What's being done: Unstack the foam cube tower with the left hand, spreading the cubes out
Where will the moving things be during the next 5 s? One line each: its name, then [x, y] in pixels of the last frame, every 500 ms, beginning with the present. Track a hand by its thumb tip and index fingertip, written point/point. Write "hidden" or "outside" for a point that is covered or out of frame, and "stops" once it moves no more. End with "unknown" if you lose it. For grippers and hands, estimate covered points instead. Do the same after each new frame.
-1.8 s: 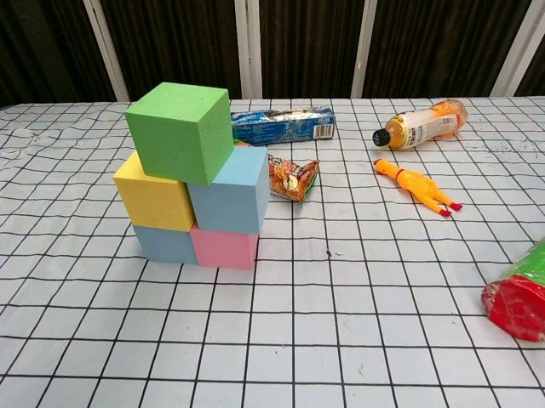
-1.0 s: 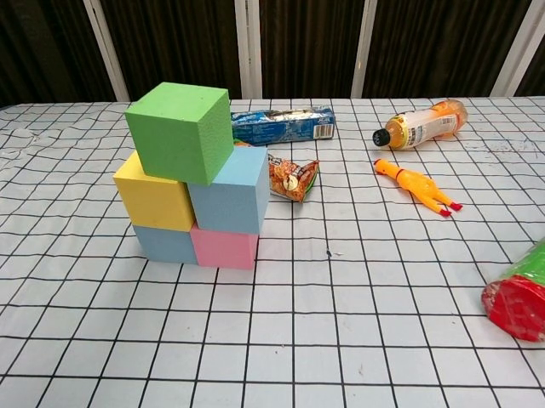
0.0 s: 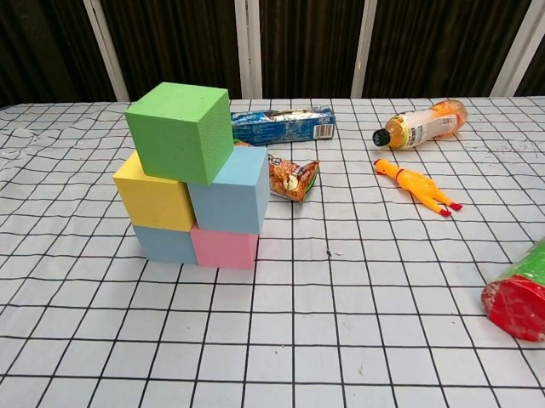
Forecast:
green foam cube: [181, 132] [181, 132] [181, 132] [181, 132] [181, 121] [173, 62] [138, 95] [111, 168] [127, 180] [90, 95] [57, 77]
yellow foam cube: [159, 186] [159, 186] [159, 186] [159, 186] [159, 186] [159, 186] [159, 186] [159, 186] [165, 173] [140, 120] [159, 93]
blue foam cube: [170, 226] [170, 226] [170, 226] [170, 226] [170, 226] [170, 226] [170, 226] [170, 226] [172, 219] [182, 190] [185, 184]
left robot hand: outside outside [97, 126]/[162, 62] [139, 143]/[204, 79] [154, 125]/[196, 76] [143, 63]/[178, 15] [96, 91]/[162, 44] [65, 161]/[147, 116] [95, 185]/[155, 137] [70, 113]/[108, 63] [37, 94]/[64, 33]

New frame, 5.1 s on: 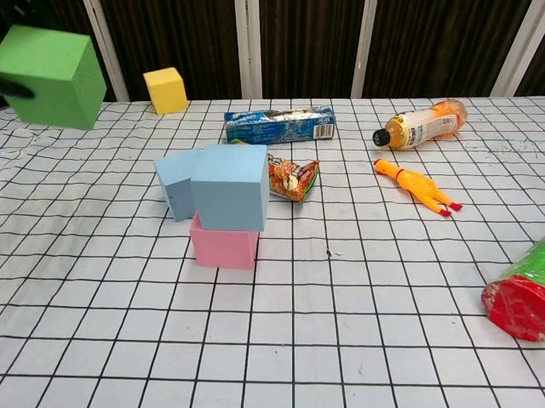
green foam cube: [51, 77] [46, 169] [40, 214] stops
blue foam cube: [231, 187] [231, 187] [231, 187] [231, 187] [231, 187] [231, 187] [225, 180] [195, 111] [78, 98] [96, 119] [103, 139]
pink foam cube: [226, 232] [226, 232] [226, 232] [226, 232] [226, 232] [226, 232] [221, 228] [217, 225] stops
left robot hand: [31, 94]/[56, 31] [27, 180]/[62, 132] [43, 216]/[98, 140] [104, 188]/[160, 111] [170, 178]/[223, 97] [217, 189]/[263, 113] [217, 185]/[253, 130] [187, 122]/[216, 70] [72, 116]/[95, 63] [95, 135]/[112, 86] [108, 145]/[133, 68]

